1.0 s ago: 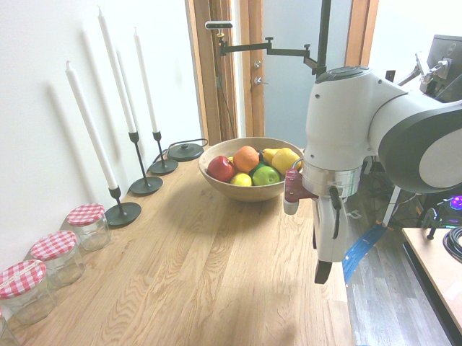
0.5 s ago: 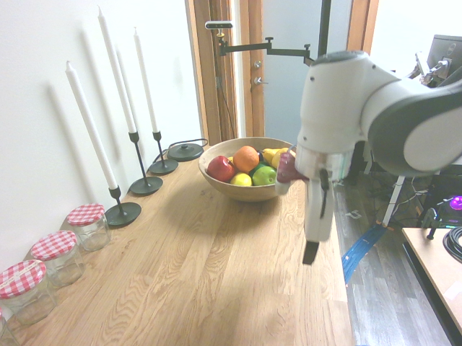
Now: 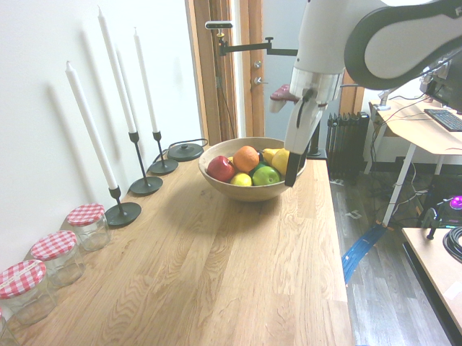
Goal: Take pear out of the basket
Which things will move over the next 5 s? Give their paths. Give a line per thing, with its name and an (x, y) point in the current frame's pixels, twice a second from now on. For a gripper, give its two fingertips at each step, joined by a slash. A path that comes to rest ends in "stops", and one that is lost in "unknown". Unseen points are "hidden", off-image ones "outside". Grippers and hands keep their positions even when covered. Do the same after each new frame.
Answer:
gripper: (298, 163)/(289, 180) (314, 138)/(303, 148) (303, 144)/(292, 153) (298, 148)/(287, 158) (294, 148)/(285, 157) (287, 148)/(282, 152) (283, 148)/(283, 149) (282, 145)/(282, 145) (283, 142)/(281, 144) (286, 147)/(278, 154) (285, 154)/(275, 164)

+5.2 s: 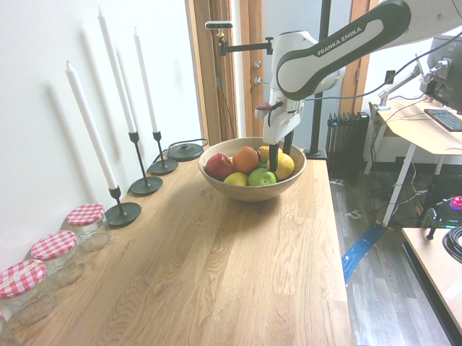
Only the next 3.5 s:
round yellow pear: (280, 167) (280, 167) (274, 149) (269, 130) (246, 169) (234, 209) (237, 252) (238, 251)
gripper: (285, 156)/(274, 166) (284, 156)/(273, 167) (282, 156)/(274, 164) (271, 122)/(264, 130) (239, 143)/(231, 156) (232, 204)/(226, 224) (235, 233)/(229, 254) (237, 232)/(231, 254)

